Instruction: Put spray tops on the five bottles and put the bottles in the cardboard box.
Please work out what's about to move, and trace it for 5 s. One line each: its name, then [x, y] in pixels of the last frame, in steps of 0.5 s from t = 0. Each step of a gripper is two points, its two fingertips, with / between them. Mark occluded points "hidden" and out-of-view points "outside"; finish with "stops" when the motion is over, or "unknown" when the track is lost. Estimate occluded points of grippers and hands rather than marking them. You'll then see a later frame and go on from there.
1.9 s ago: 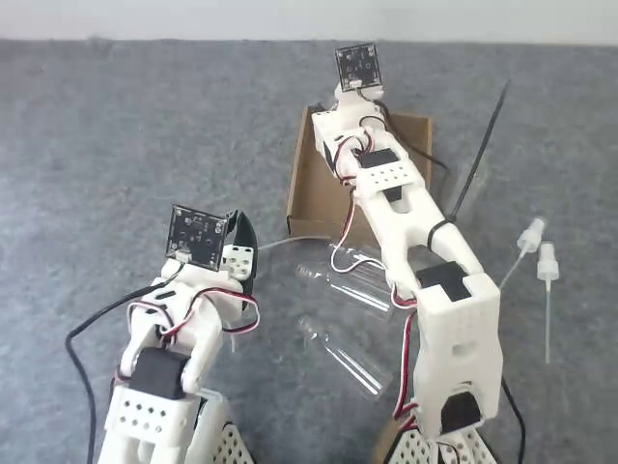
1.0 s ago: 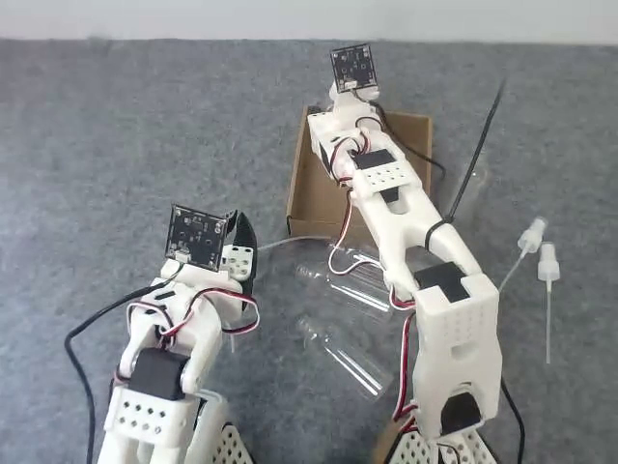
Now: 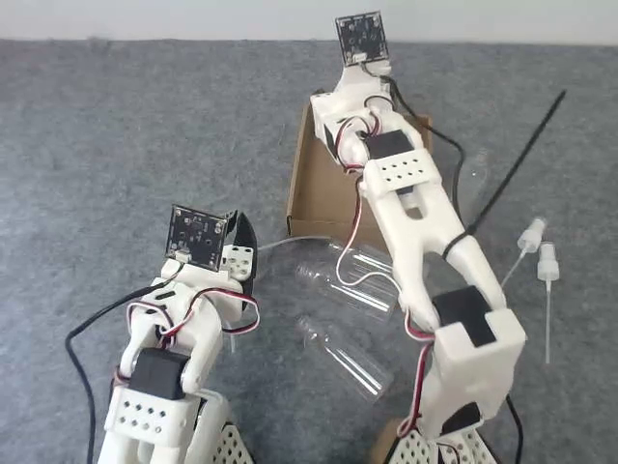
left gripper: [229, 214]/[238, 212] [229, 215]/[238, 213] [229, 215]/[238, 213] [229, 215]/[238, 213] [229, 216]/[238, 215] [230, 218]/[238, 218] [225, 221]/[233, 221] [216, 223]/[225, 223] [210, 224]/[219, 224] stops
right gripper: [330, 116]/[375, 110] [342, 134]/[388, 129] [379, 175]/[423, 167] [429, 220]/[469, 215] [453, 253]/[489, 248] [458, 277]/[492, 271] [478, 285]/[509, 279] [506, 280]/[537, 277] [536, 255]/[565, 257] [534, 254]/[562, 258] [537, 267]/[562, 270]

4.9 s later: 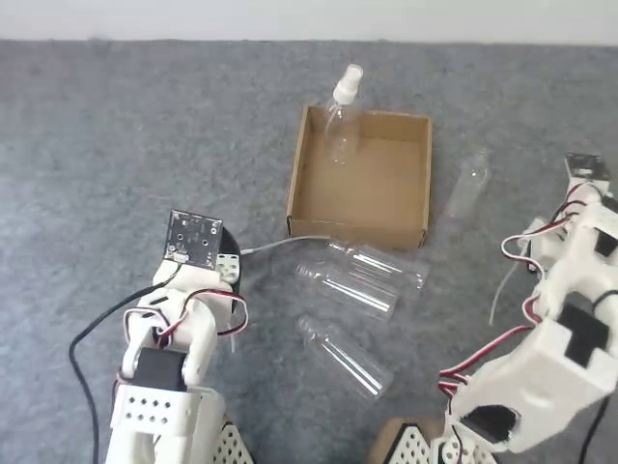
white spray top with straight tube: hidden hidden hidden hidden [307, 280] [280, 274] [277, 272] [289, 274] stops
left gripper: [210, 226]/[219, 226] [210, 226]/[219, 226] [198, 226]/[207, 226] [175, 224]/[184, 224] [153, 222]/[162, 222] stops
right gripper: [537, 267]/[564, 270] [539, 269]/[556, 272] [498, 241]/[515, 241] [415, 230]/[433, 226] [303, 246]/[319, 238] [258, 246]/[275, 238] [253, 252]/[275, 241] [255, 251]/[281, 236] [274, 224]/[301, 209] [395, 200]/[424, 192] [499, 207]/[528, 205]

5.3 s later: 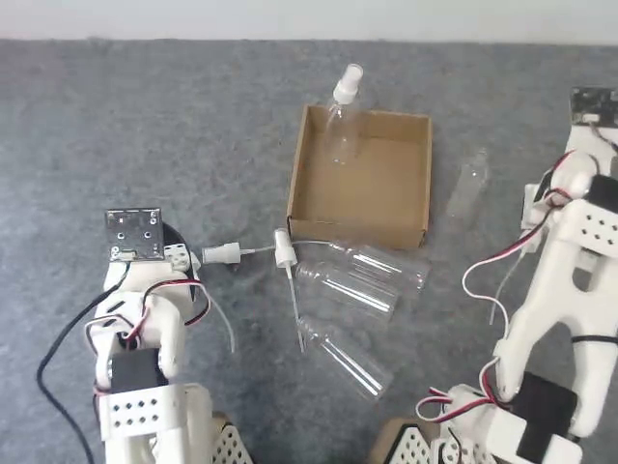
white spray top with curved tube: [519, 257] [519, 257] [519, 257] [519, 256] [517, 256] [481, 254] [383, 261] [296, 269] [267, 261] [267, 275] [267, 285]
right gripper: [533, 222]/[560, 222] [533, 225]/[559, 227] [532, 228]/[557, 232] [528, 230]/[549, 236] [521, 232]/[539, 237] [481, 223]/[499, 226] [369, 223]/[387, 220] [279, 238]/[296, 232] [257, 236]/[274, 231] [258, 246]/[278, 240] [308, 241]/[333, 234]

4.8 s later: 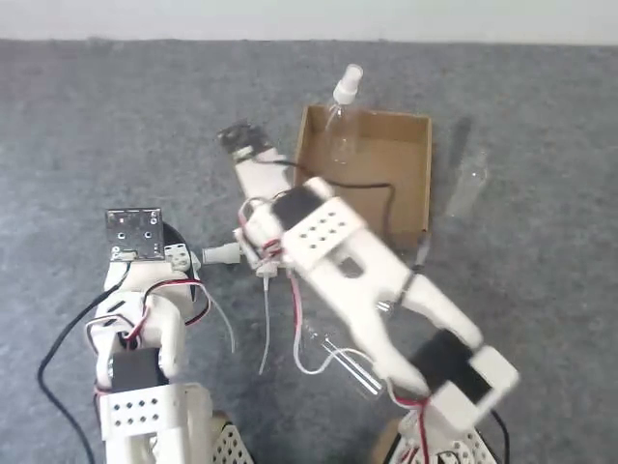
right gripper: [260, 252]/[284, 244] [382, 223]/[407, 218] [476, 197]/[502, 196] [463, 186]/[489, 189] [458, 200]/[488, 206] [478, 248]/[507, 253] [500, 296]/[528, 298] [502, 304]/[530, 305] [502, 308]/[531, 308] [497, 309]/[526, 309] [502, 290]/[527, 290]

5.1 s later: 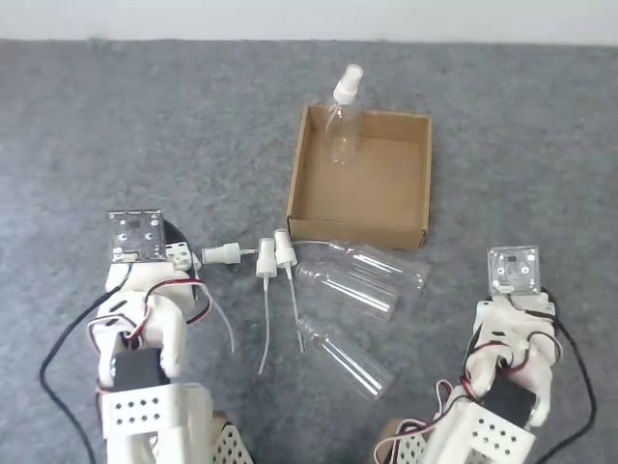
right gripper: [504, 285]/[527, 285] [504, 284]/[526, 284] [504, 283]/[526, 284] [504, 283]/[526, 284] [504, 283]/[526, 284] [504, 283]/[526, 284] [504, 283]/[526, 284] [504, 283]/[526, 284] [500, 282]/[523, 282] [495, 281]/[519, 280] [490, 281]/[515, 278]

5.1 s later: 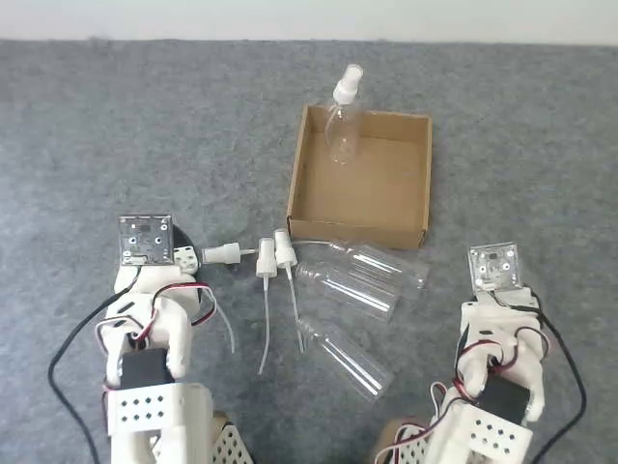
white spray top with curved tube: [267, 285] [267, 285] [267, 285] [267, 285] [267, 285] [267, 285] [267, 285] [264, 286] [259, 287] [251, 289] [242, 291]
left gripper: [158, 224]/[168, 223] [158, 224]/[168, 223] [158, 224]/[168, 223] [159, 225]/[168, 224] [159, 227]/[169, 226] [160, 229]/[170, 229] [168, 237]/[180, 238] [196, 250]/[212, 252] [236, 259]/[258, 262] [251, 263]/[273, 268] [249, 265]/[267, 271]
right gripper: [489, 280]/[514, 277] [497, 287]/[523, 283] [505, 294]/[532, 289] [505, 296]/[533, 292] [499, 293]/[528, 293] [494, 289]/[523, 289] [483, 302]/[513, 301] [470, 323]/[501, 323] [466, 320]/[498, 320] stops

